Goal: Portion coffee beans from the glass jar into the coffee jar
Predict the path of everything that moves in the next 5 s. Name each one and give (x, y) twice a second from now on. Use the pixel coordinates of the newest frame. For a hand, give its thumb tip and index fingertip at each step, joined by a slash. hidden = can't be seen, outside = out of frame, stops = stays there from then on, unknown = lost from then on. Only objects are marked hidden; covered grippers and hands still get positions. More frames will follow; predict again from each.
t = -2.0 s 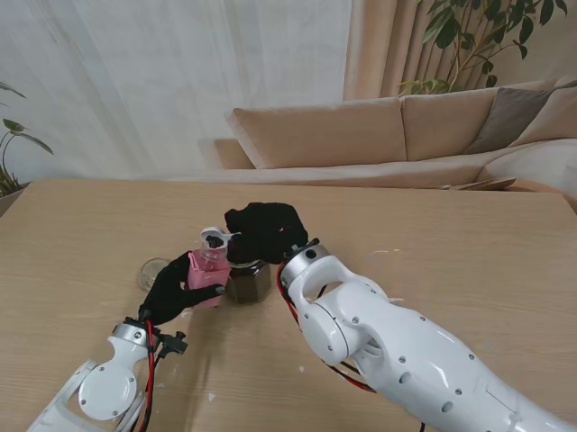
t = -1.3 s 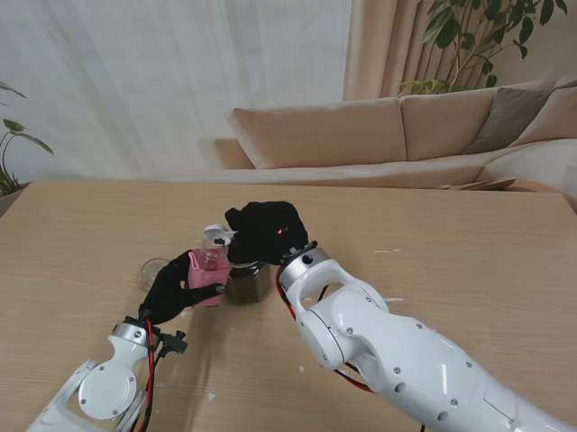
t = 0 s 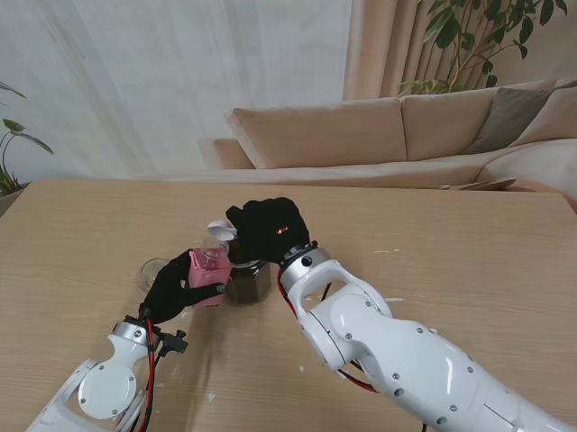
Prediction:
pink square jar: (209, 274) (208, 274) (206, 286) (204, 297) (202, 300) (201, 302) (201, 303) (201, 303) (203, 305) (206, 309) (209, 312)
white plastic scoop: (250, 230) (264, 223) (292, 265) (314, 304) (313, 323) (312, 339) (313, 336) (319, 335) stops
left hand: (224, 288)/(192, 251) (223, 290)/(192, 252) (219, 304)/(189, 263) (216, 316)/(186, 272) (215, 320)/(185, 275) (215, 322)/(184, 277) (215, 322)/(184, 277) (215, 323)/(185, 278) (216, 325)/(186, 279) (219, 329)/(190, 283) (221, 334)/(194, 286)
right hand: (236, 237)/(232, 220) (251, 228)/(248, 215) (280, 269)/(278, 257) (304, 308)/(303, 297) (304, 327)/(303, 316) (303, 341)/(303, 330) (300, 333)/(306, 319) (311, 328)/(315, 300) (346, 328)/(345, 294) (381, 351)/(374, 306) (417, 373)/(403, 319)

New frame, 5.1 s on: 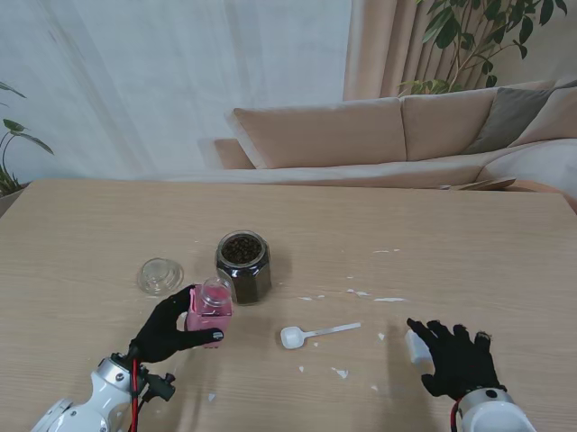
pink square jar: (209, 313) (211, 314) (212, 314) (214, 316) (219, 322) (223, 328) stops
white square lid: (425, 345) (425, 345) (416, 339) (393, 320) (321, 303) (259, 294) (245, 304) (240, 308) stops
left hand: (222, 335)/(195, 286) (223, 336)/(196, 287) (224, 336)/(197, 287) (225, 337)/(199, 288) (229, 345)/(207, 294) (233, 352)/(214, 299) stops
right hand: (424, 378)/(408, 321) (422, 371)/(410, 320) (412, 359)/(402, 318) (388, 338)/(379, 297) (320, 323)/(302, 283) (262, 314)/(236, 275) (250, 324)/(223, 285) (245, 327)/(216, 289) (244, 327)/(216, 289) stops

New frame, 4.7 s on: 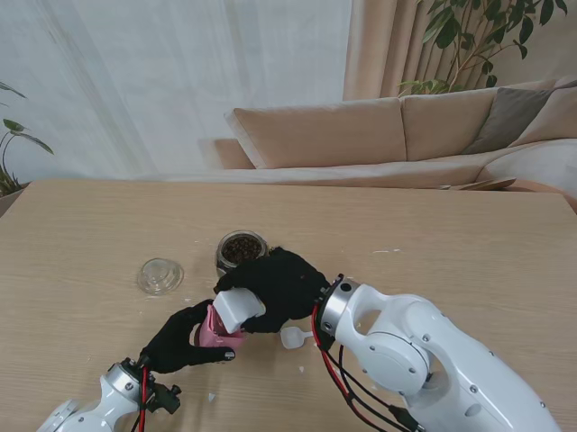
white square lid: (238, 310) (235, 310) (232, 309) stops
left hand: (234, 355)/(214, 301) (232, 353)/(212, 299) (231, 350)/(210, 298) stops
right hand: (243, 327)/(216, 290) (238, 328)/(218, 287) (236, 329)/(216, 284) (239, 327)/(212, 277) (253, 315)/(207, 280) (260, 310)/(204, 286) (257, 312)/(200, 295) (249, 320)/(203, 298) (234, 332)/(213, 286) (238, 331)/(205, 278) (233, 328)/(212, 286)

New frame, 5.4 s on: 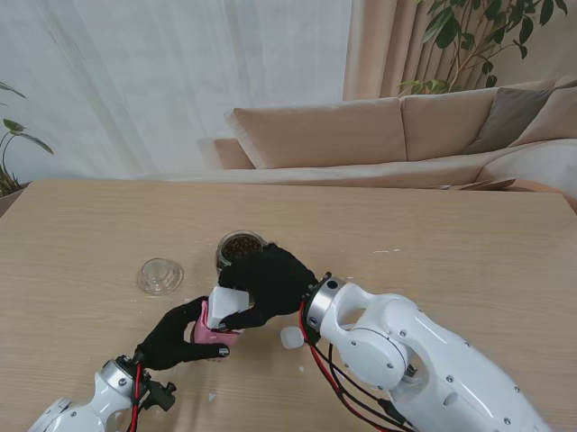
right hand: (221, 324)/(221, 282) (244, 317)/(206, 283) (252, 314)/(201, 290) (242, 317)/(208, 291) (224, 324)/(222, 282) (227, 317)/(213, 273) (259, 312)/(206, 285) (248, 318)/(203, 292) (241, 320)/(202, 291) (238, 316)/(204, 279) (255, 306)/(203, 283)

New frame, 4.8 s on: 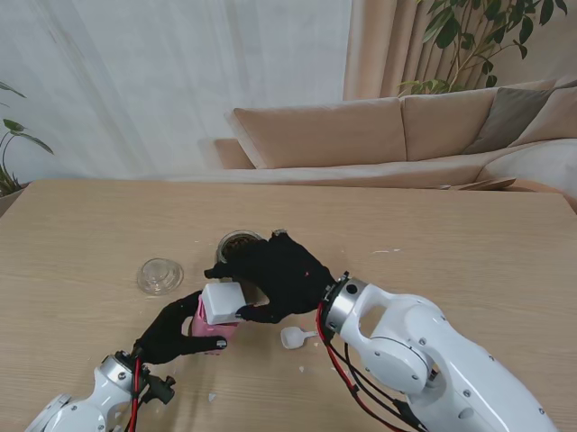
pink square jar: (215, 321) (216, 324) (216, 326) (216, 327) (216, 327) (215, 326) (215, 325) (213, 322) (211, 320) (217, 316) (251, 308)
white square lid: (224, 302) (225, 306) (226, 309) (225, 310) (224, 309) (222, 308) (222, 307) (221, 305) (218, 304) (224, 300) (262, 293)
left hand: (225, 343)/(202, 292) (226, 345)/(203, 294) (227, 348)/(205, 296) (226, 350)/(205, 296) (227, 350)/(205, 297) (228, 349)/(203, 297) (229, 346)/(203, 295) (228, 344)/(201, 293) (226, 341)/(200, 290) (224, 339)/(207, 286) (222, 338)/(220, 284)
right hand: (237, 313)/(206, 273) (255, 307)/(202, 290) (251, 313)/(201, 297) (237, 323)/(209, 291) (224, 328)/(217, 285) (214, 328)/(219, 283) (210, 328)/(210, 279) (209, 329)/(197, 278) (210, 330)/(199, 282) (219, 328)/(208, 279) (254, 320)/(246, 271)

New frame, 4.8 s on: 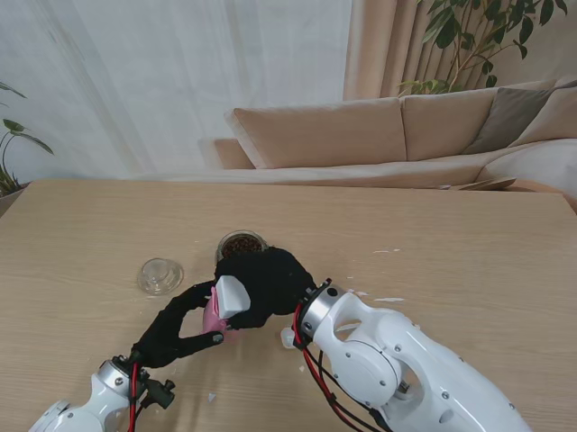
pink square jar: (224, 312) (301, 302) (391, 288) (422, 308) (438, 319) stops
white square lid: (234, 297) (311, 286) (401, 270) (431, 288) (447, 298) (449, 299) stops
left hand: (222, 337)/(215, 283) (222, 338)/(227, 287) (227, 343)/(235, 293) (232, 345)/(239, 295) (234, 346)/(242, 296) (234, 345)/(242, 296) (234, 343)/(240, 295) (226, 334)/(232, 286) (211, 300)/(214, 257) (201, 270)/(200, 235) (193, 261)/(188, 229)
right hand: (227, 325)/(217, 275) (301, 312)/(297, 263) (387, 293)/(391, 247) (415, 309)/(424, 266) (429, 316)/(442, 276) (419, 314)/(438, 273) (411, 296)/(431, 252) (337, 283)/(345, 235) (288, 320)/(294, 271) (283, 336)/(288, 289) (288, 326)/(295, 283)

